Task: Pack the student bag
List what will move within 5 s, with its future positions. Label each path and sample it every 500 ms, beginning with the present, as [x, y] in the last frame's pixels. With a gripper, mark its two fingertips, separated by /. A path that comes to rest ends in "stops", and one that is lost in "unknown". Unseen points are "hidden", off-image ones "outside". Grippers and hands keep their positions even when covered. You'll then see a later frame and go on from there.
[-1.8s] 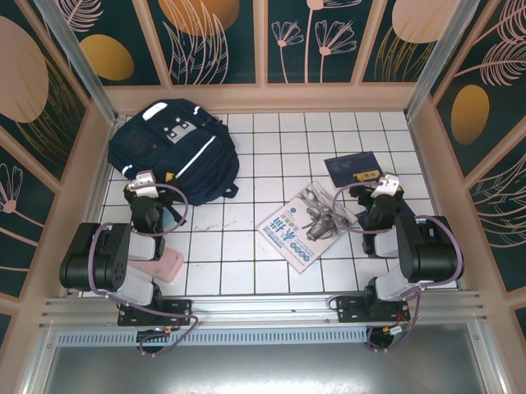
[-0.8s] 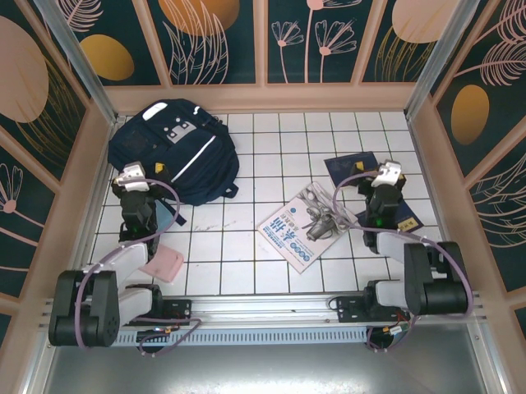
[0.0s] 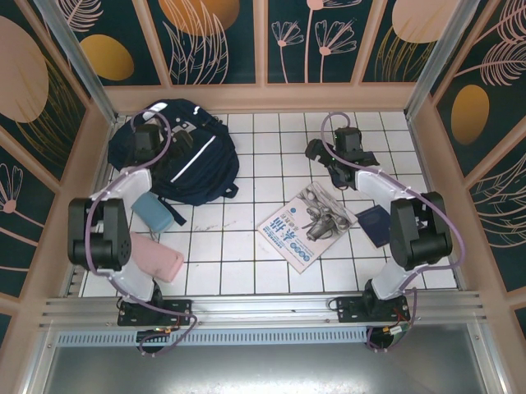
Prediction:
navy backpack: [174, 152] [174, 152] [194, 157] [215, 163] [219, 164] [219, 164] [219, 164] [219, 164] [224, 166] [232, 171] [235, 173]
white sketching book with blue lettering: [307, 227] [307, 227] [307, 227] [307, 227] [312, 225] [318, 224] [324, 223] [331, 221] stops
dark blue notebook with yellow label: [354, 170] [354, 170] [354, 170] [354, 170] [355, 169] [357, 168] [359, 166] [361, 164] stops
dark blue notebook with yellow label: [390, 222] [390, 222] [390, 222] [390, 222] [394, 222] [400, 222] [406, 221] [412, 221] stops
robot's left gripper: [165, 150]/[185, 138] [206, 144]/[223, 134] [241, 153]/[260, 147] [234, 156]/[252, 150] [218, 166]/[235, 158] [205, 165]/[225, 157] [192, 168]/[211, 156] [185, 188]/[202, 175] [196, 188]/[208, 178] [193, 179]/[210, 168] [200, 173]/[221, 166]
robot's right gripper: [312, 149]/[336, 160] [308, 151]/[330, 163] [308, 158]/[329, 170] [276, 217]/[290, 217] [257, 237]/[265, 236] [257, 235]/[262, 234] [282, 218]/[290, 218] [274, 148]/[286, 152] [273, 158]/[275, 159] [282, 189]/[287, 191] [290, 168]/[300, 173]

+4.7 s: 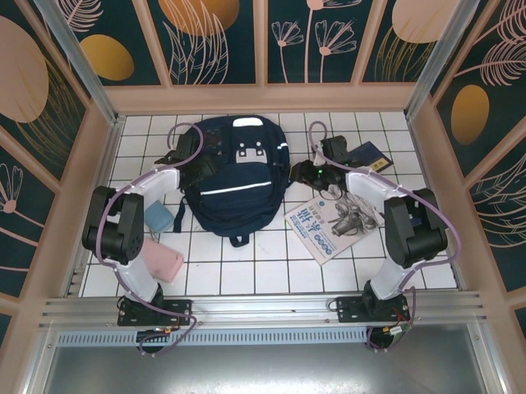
robot's left gripper: [191, 177]/[210, 167] [215, 174]/[236, 171] [252, 181]/[270, 185] [271, 182]/[282, 185] [281, 175]/[290, 177] [281, 178]/[282, 179] [279, 172]/[279, 172] [272, 172]/[272, 172] [267, 164]/[267, 164] stops
robot's right gripper: [291, 177]/[301, 181] [287, 169]/[296, 173] [288, 175]/[295, 179] [287, 177]/[293, 182] [308, 178]/[314, 184] [310, 177]/[316, 183] [300, 171]/[307, 176] [292, 170]/[301, 171] [279, 175]/[284, 175] [275, 174]/[279, 175] [270, 171]/[274, 171]

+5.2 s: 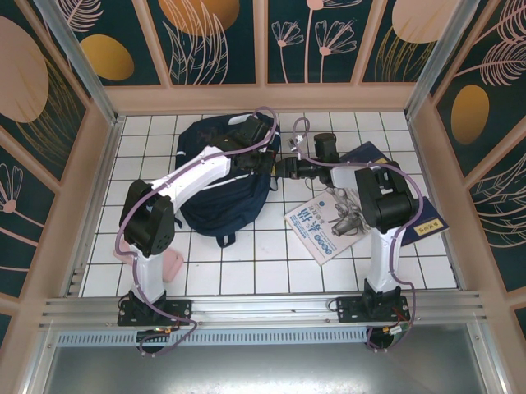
robot's left gripper: [268, 164]/[269, 164] [268, 164]/[268, 164] [269, 168]/[270, 168] [273, 165]/[273, 165] [270, 165]/[271, 165] [266, 161]/[266, 161] [265, 163]/[265, 163] [265, 163]/[265, 163] [275, 163]/[276, 163] [284, 159]/[284, 159] [284, 145]/[294, 144]
robot's right gripper: [270, 169]/[273, 170] [273, 171]/[273, 171] [278, 181]/[278, 181] [279, 196]/[282, 196] [280, 177]/[287, 175] [273, 177]/[279, 170] [265, 177]/[269, 170] [267, 173]/[267, 173] [274, 190]/[275, 190] [269, 203]/[270, 203] [258, 214]/[268, 207]

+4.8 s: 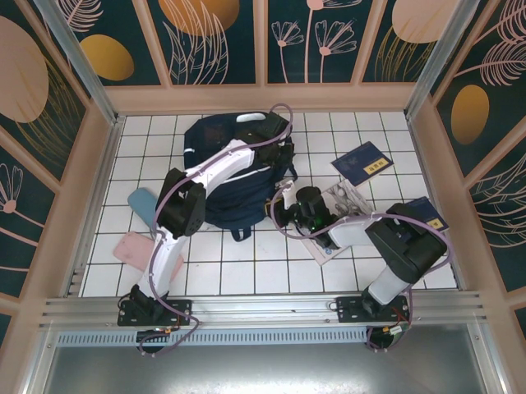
robot's left gripper: [287, 157]/[287, 157] [262, 136]/[277, 134] [247, 179]/[261, 175] [260, 206]/[270, 203] [263, 216]/[272, 212] [258, 212]/[268, 207] [252, 207]/[259, 204] [247, 204]/[247, 204] [244, 209]/[244, 209] [237, 203]/[237, 203] [243, 203]/[244, 203]
robot's right gripper: [265, 206]/[267, 205] [282, 193]/[296, 191] [279, 183]/[288, 190] [274, 193]/[280, 199] [275, 194]/[275, 194] [273, 186]/[273, 187] [266, 181]/[266, 182] [260, 178]/[261, 178] [271, 181]/[272, 181] [289, 171]/[292, 173] [274, 170]/[285, 179]

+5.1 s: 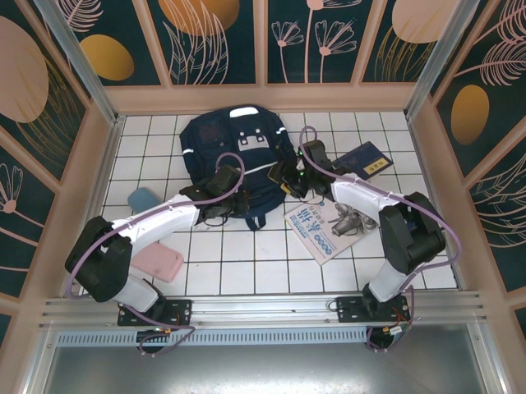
navy backpack: [238, 162] [238, 161] [238, 158] [240, 156] [243, 153] [246, 151] stops
white sketching book with blue lettering: [334, 221] [334, 221] [334, 221] [334, 221] [334, 221] [334, 221] [334, 221] [334, 221] [329, 219] [323, 217] [322, 217]
robot's left gripper: [244, 203]/[244, 203] [245, 203]/[245, 203] [239, 198]/[239, 198] [232, 195]/[232, 195] [212, 184]/[213, 184] [207, 181]/[208, 181] [209, 176]/[209, 176] [181, 166]/[199, 160] [209, 167]/[234, 160] [226, 175]/[251, 169] [271, 183]/[290, 182]
robot's right gripper: [272, 176]/[282, 185] [277, 181]/[280, 184] [284, 178]/[284, 179] [299, 169]/[299, 169] [294, 164]/[295, 164] [296, 162]/[296, 162] [297, 161]/[300, 162] [317, 159]/[333, 168] [323, 188]/[340, 197] [299, 188]/[314, 194] [344, 193]/[359, 205]

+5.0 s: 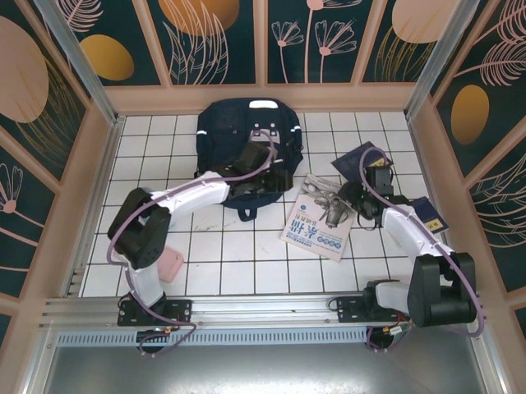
white sketching book with blue lettering: [322, 217] [322, 217] [321, 216] [318, 210] [319, 194] [323, 174] [312, 159] [277, 150] [264, 156] [281, 169] [282, 170]
robot's left gripper: [270, 183]/[289, 182] [293, 199]/[305, 199] [293, 204]/[299, 204] [290, 200]/[294, 200] [290, 200]/[294, 200] [295, 191]/[306, 190] [261, 148]/[283, 140] [256, 157]/[274, 145] [224, 177]/[243, 163] [225, 185]/[245, 171] [229, 186]/[248, 172]
robot's right gripper: [344, 192]/[359, 204] [344, 215]/[357, 227] [340, 216]/[352, 227] [332, 208]/[341, 217] [327, 202]/[334, 210] [335, 194]/[337, 197] [325, 150]/[327, 151] [300, 131]/[301, 133] [280, 153]/[281, 156] [300, 159]/[311, 172] [300, 188]/[313, 203]

